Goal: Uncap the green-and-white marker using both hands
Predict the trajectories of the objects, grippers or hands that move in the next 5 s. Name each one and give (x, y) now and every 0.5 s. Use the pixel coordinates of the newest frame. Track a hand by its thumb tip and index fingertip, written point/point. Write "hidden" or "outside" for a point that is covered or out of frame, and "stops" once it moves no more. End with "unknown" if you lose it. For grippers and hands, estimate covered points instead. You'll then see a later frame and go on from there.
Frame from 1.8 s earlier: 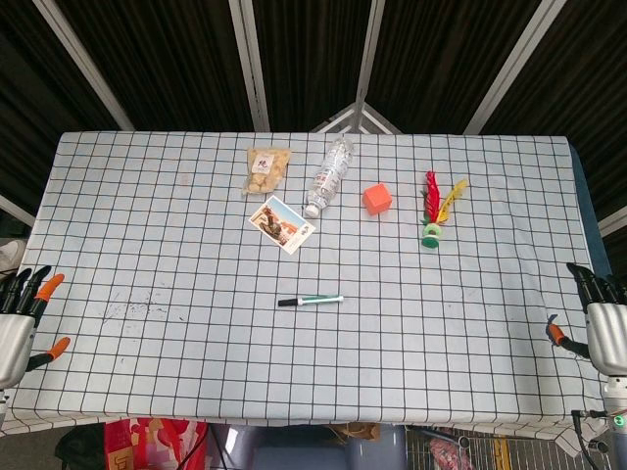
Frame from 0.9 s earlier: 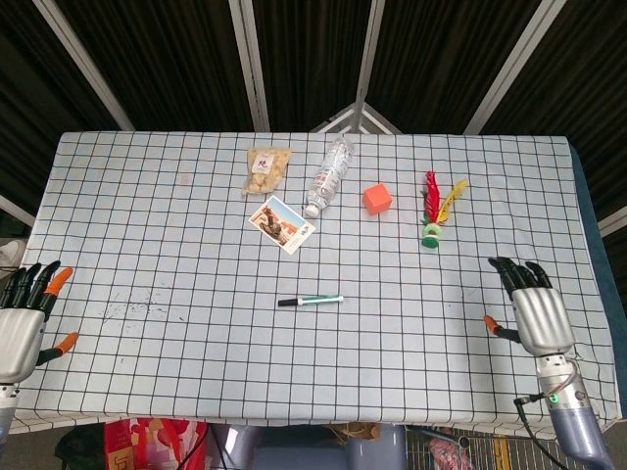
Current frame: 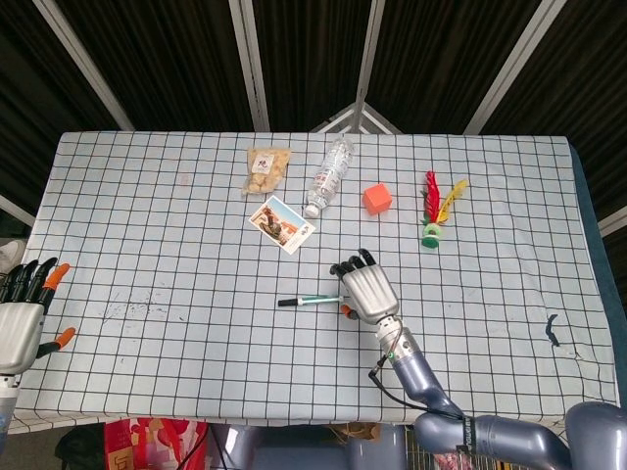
green-and-white marker: (317, 300) (317, 300) (317, 299) (317, 298) (318, 297) (321, 291) (323, 281) (330, 297) (331, 313) (290, 317) (280, 309)
black marker cap: (288, 303) (288, 303) (288, 302) (288, 301) (289, 296) (302, 274) (303, 261) (304, 279) (299, 297) (256, 305) (245, 297)
left robot hand: (73, 329)/(69, 264) (73, 327)/(66, 262) (71, 326)/(64, 261) (69, 325)/(61, 261) (66, 325)/(58, 261) (61, 324)/(51, 261) (64, 323)/(54, 260) (115, 321)/(112, 260) (167, 319)/(172, 261) (201, 317)/(213, 271) (219, 310)/(232, 271)
right robot hand: (343, 307)/(332, 271) (330, 311)/(321, 282) (324, 308)/(319, 289) (322, 304)/(320, 293) (324, 303)/(322, 294) (325, 303)/(322, 293) (326, 295)/(326, 285) (337, 313)/(333, 303) (340, 330)/(332, 320) (296, 332)/(287, 325) (284, 324)/(275, 316)

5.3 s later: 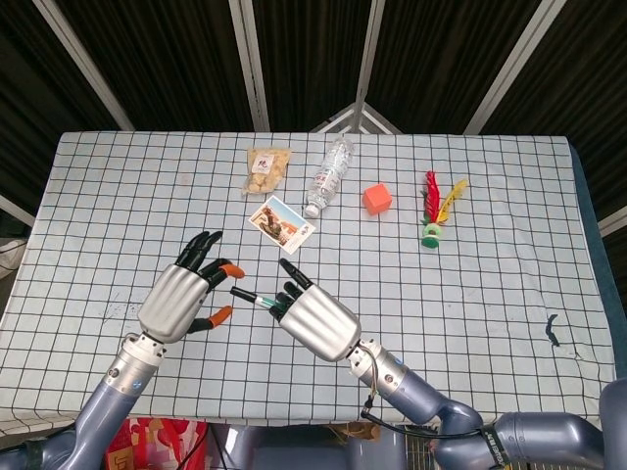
green-and-white marker: (278, 307) (280, 307) (285, 307) (286, 307) (286, 308) (287, 308) (290, 307) (303, 305) (320, 308) (328, 309) (327, 312)
black marker cap: (244, 295) (246, 294) (249, 294) (251, 294) (251, 295) (251, 294) (246, 291) (226, 288) (189, 291) (205, 309) (206, 308)
left robot hand: (230, 308)/(242, 275) (237, 305)/(242, 284) (240, 299)/(244, 283) (242, 297)/(246, 283) (244, 296)/(247, 285) (244, 296)/(246, 286) (239, 294)/(241, 283) (218, 292)/(220, 280) (180, 295)/(182, 282) (196, 309)/(200, 288) (200, 304)/(209, 265)
right robot hand: (283, 322)/(274, 314) (285, 322)/(276, 314) (289, 323)/(280, 314) (290, 323)/(281, 315) (290, 323)/(281, 315) (291, 324)/(283, 315) (295, 323)/(287, 314) (309, 321)/(301, 312) (327, 323)/(319, 313) (338, 326)/(327, 313) (338, 327)/(327, 314)

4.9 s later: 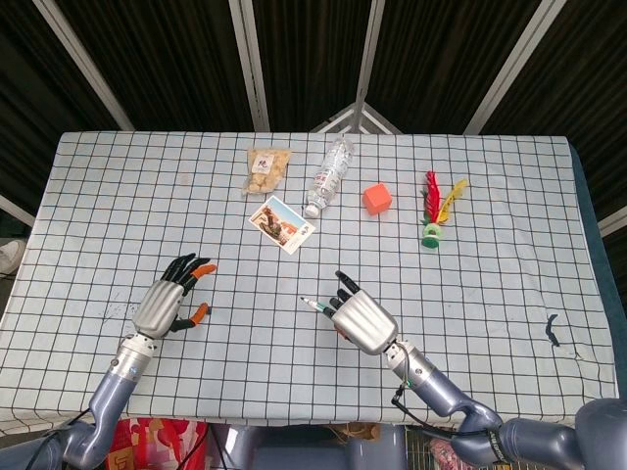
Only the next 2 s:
left robot hand: (206, 305)/(215, 267) (179, 298)/(185, 255) (163, 293)/(167, 248) (110, 305)/(117, 265) (71, 325)/(73, 281)
right robot hand: (337, 327)/(327, 314) (340, 328)/(327, 312) (343, 328)/(321, 297) (408, 312)/(393, 274) (520, 333)/(524, 288)

